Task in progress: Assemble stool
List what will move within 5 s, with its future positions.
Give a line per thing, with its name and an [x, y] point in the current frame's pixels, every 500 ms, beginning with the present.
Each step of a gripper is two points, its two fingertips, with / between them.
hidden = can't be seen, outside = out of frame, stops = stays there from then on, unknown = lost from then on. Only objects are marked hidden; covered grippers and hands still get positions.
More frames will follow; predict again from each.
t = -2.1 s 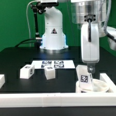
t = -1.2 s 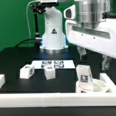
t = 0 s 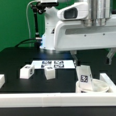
white stool leg: [85, 78] [85, 78] [85, 78] [85, 78] [85, 78] [85, 78] [84, 78] [82, 78] [82, 78] [83, 79] [84, 79]
round white stool seat: [92, 88] [92, 88] [92, 88] [92, 88] [92, 88] [92, 88] [92, 88] [89, 88] [88, 88] stops
gripper: [81, 65]/[105, 64] [79, 66]/[100, 63] [81, 69]/[96, 64] [82, 70]/[95, 64] [82, 72]/[94, 66] [81, 77]/[93, 70] [83, 75]/[89, 72] [81, 76]/[88, 73] [77, 76]/[88, 74] [77, 75]/[89, 75] [81, 75]/[91, 76]

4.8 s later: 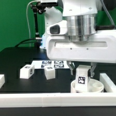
white stool leg: [83, 79] [86, 79] [88, 80] [91, 80] [92, 80] stops
round white stool seat: [87, 88] [89, 88] [91, 88] [92, 88] stops
gripper: [77, 75]/[89, 76] [82, 74]/[91, 77] [83, 74]/[91, 77] [87, 74]/[90, 78] [90, 74]/[89, 78] [92, 72]/[89, 78] [94, 67]/[92, 75] [89, 66]/[99, 73] [86, 66]/[104, 70] [85, 67]/[109, 68] [86, 69]/[110, 68]

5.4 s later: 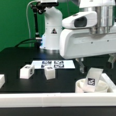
white stool leg: [92, 80] [92, 80] [92, 81] [90, 81] [89, 81] [90, 81] [90, 81] [87, 81] [86, 80] stops
gripper: [86, 72]/[107, 68] [86, 74]/[101, 68] [85, 77]/[95, 70] [87, 75]/[93, 72] [82, 75]/[91, 73] [82, 74]/[94, 74] [86, 73]/[98, 74] [85, 73]/[96, 75] [81, 72]/[98, 76] [74, 64]/[95, 67] [71, 64]/[92, 66]

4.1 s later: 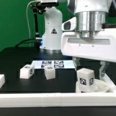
gripper: [81, 72]/[98, 76] [71, 64]/[92, 66] [71, 64]/[92, 66] [55, 61]/[76, 61] [54, 65]/[73, 63] [36, 69]/[55, 68] [39, 69]/[57, 67] [41, 69]/[58, 67] [39, 68]/[57, 68] [40, 70]/[58, 69] [40, 71]/[57, 69]

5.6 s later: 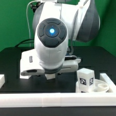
white stool leg: [50, 72] [49, 72] [49, 72] [53, 54] [53, 55] [61, 52] [64, 55] [76, 55] [83, 57] [95, 60] [101, 62]
gripper: [40, 75]/[57, 74] [42, 76]/[56, 74] [45, 75]/[53, 74] [49, 58]/[58, 57] [48, 57]/[58, 56] [54, 53]/[64, 52] [60, 52]/[70, 52] [69, 50]/[80, 50] [77, 49]/[88, 49] [89, 52]/[100, 51] [96, 52]/[107, 51]

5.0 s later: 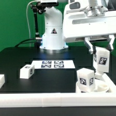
white stool leg: [101, 62] [105, 64] [106, 65] [104, 70] [103, 72] [104, 74] [104, 75] stops
gripper: [96, 52]/[107, 51] [99, 56]/[110, 54] [100, 57]/[112, 55] [97, 63]/[108, 61] [97, 64]/[109, 62] [99, 67]/[110, 65] [97, 68]/[110, 66] [93, 58]/[115, 54] [93, 55]/[115, 51] [92, 59]/[114, 56] [95, 59]/[115, 54]

